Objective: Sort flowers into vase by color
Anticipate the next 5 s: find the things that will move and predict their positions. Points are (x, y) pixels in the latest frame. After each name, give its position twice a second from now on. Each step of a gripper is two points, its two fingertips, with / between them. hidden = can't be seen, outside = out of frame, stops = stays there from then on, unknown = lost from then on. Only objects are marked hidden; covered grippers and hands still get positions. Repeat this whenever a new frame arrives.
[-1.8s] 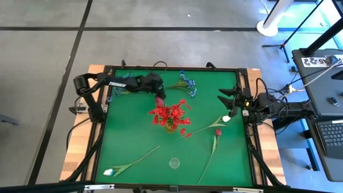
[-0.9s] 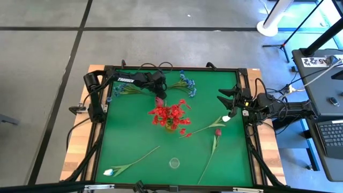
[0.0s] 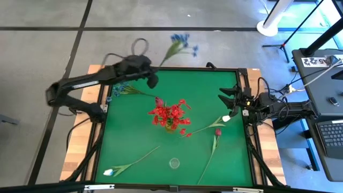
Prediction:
blue flower bunch: (178, 49) (184, 67) (196, 71) (196, 76) (197, 80) (198, 81) (198, 82) (198, 82) (195, 80) stops
robot's left gripper: (159, 69)/(159, 69) (160, 91)/(160, 91) (173, 97)/(173, 97) (175, 105)/(175, 105) (175, 108)/(175, 108) (179, 113)/(179, 113) (177, 109)/(177, 109) (173, 109)/(173, 109) (170, 104)/(170, 104) (167, 101)/(167, 101) (175, 108)/(175, 108)
robot's right gripper: (218, 96)/(219, 89) (214, 96)/(212, 89) (187, 100)/(185, 91) (182, 96)/(181, 88) (183, 104)/(180, 95) (182, 101)/(181, 92) (181, 103)/(179, 95) (184, 101)/(182, 93) (191, 101)/(188, 92) (190, 101)/(187, 92) (184, 101)/(182, 92)

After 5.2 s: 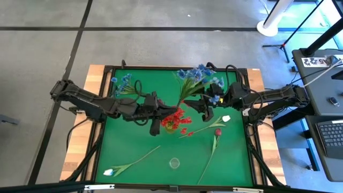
blue flower bunch: (197, 82) (198, 84) (199, 90) (219, 89) (225, 118) (212, 149) (197, 156) (187, 157) stops
robot's left gripper: (176, 110)/(176, 110) (176, 112)/(176, 112) (176, 113)/(176, 113) (164, 106)/(163, 111) (149, 100)/(150, 106) (150, 109)/(151, 115) (150, 113)/(151, 119) stops
robot's right gripper: (184, 100)/(182, 92) (184, 101)/(182, 92) (183, 98)/(183, 96) (201, 92)/(201, 92) (212, 128)/(211, 128) (195, 163)/(195, 163) (181, 160)/(181, 160) (178, 159)/(177, 157) (180, 165)/(177, 151) (186, 164)/(182, 148) (190, 163)/(187, 148)

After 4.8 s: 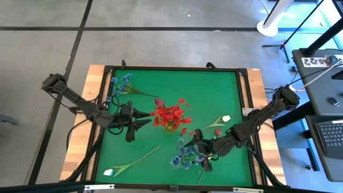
red tulip: (214, 147) (214, 147) (214, 147) (214, 147) (214, 147) (214, 148) (215, 148) (215, 148) (211, 134) (207, 121) (199, 116)
robot's right gripper: (187, 163)/(184, 147) (196, 160)/(194, 146) (206, 142)/(208, 129) (210, 134)/(214, 121) (214, 133)/(220, 125) (215, 141)/(223, 136) (212, 147)/(220, 142) (214, 145)/(218, 143) (212, 144)/(212, 144) (206, 125)/(206, 125) (198, 116)/(198, 116)

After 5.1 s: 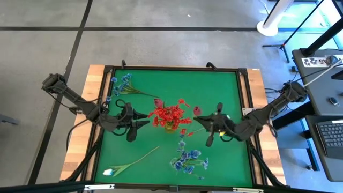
red tulip: (197, 116) (182, 119) (179, 114) (176, 117) (178, 117) (180, 116) (180, 116) (181, 116) (188, 115) (198, 117) (205, 115)
robot's left gripper: (149, 117)/(150, 122) (149, 117)/(150, 122) (149, 117)/(150, 122) (149, 118)/(150, 122) (149, 117)/(150, 122) (149, 117)/(150, 122) (149, 117)/(150, 122) (149, 117)/(150, 122) (149, 115)/(149, 121) (148, 112)/(148, 118) (167, 118)/(167, 124)
robot's right gripper: (193, 117)/(193, 117) (180, 118)/(180, 118) (176, 113)/(176, 113) (171, 118)/(171, 118) (174, 115)/(174, 115) (175, 117)/(175, 117) (173, 119)/(173, 119) (176, 116)/(176, 116) (184, 118)/(184, 118) (191, 119)/(191, 119) (197, 117)/(197, 117)

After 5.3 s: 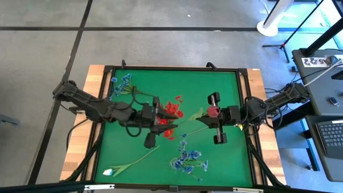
red tulip: (206, 114) (201, 115) (195, 115) (189, 115) (176, 123) (152, 133) (146, 126) (164, 110) (167, 113) (167, 115) (171, 114)
robot's left gripper: (177, 119)/(177, 126) (185, 118)/(185, 125) (185, 120)/(185, 122) (184, 123)/(184, 123) (162, 127)/(162, 127) (151, 138)/(151, 138) (156, 130)/(156, 130) (167, 114)/(167, 114) (167, 115)/(167, 115) (165, 116)/(165, 116) (168, 113)/(168, 113)
robot's right gripper: (196, 117)/(196, 117) (193, 118)/(193, 118) (192, 118)/(192, 118) (193, 120)/(192, 118) (197, 128)/(195, 115) (199, 133)/(198, 120) (197, 131)/(197, 119) (194, 133)/(194, 122) (191, 136)/(191, 125) stops

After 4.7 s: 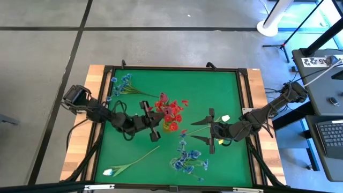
red tulip: (168, 114) (173, 114) stops
robot's left gripper: (166, 114)/(166, 114) (169, 115)/(169, 115) (168, 112)/(168, 112) (170, 115)/(170, 116) (163, 113)/(165, 117) (154, 118)/(158, 123) (143, 135)/(145, 143) (146, 150)/(146, 156) (125, 159)/(126, 164) (122, 164)/(122, 169) (123, 162)/(123, 167)
robot's right gripper: (191, 136)/(191, 125) (190, 138)/(190, 127) (190, 138)/(190, 128) (190, 138)/(190, 128) (190, 138)/(190, 127) (190, 138)/(190, 127) (190, 138)/(190, 128) (203, 137)/(203, 128) (205, 135)/(207, 127) stops

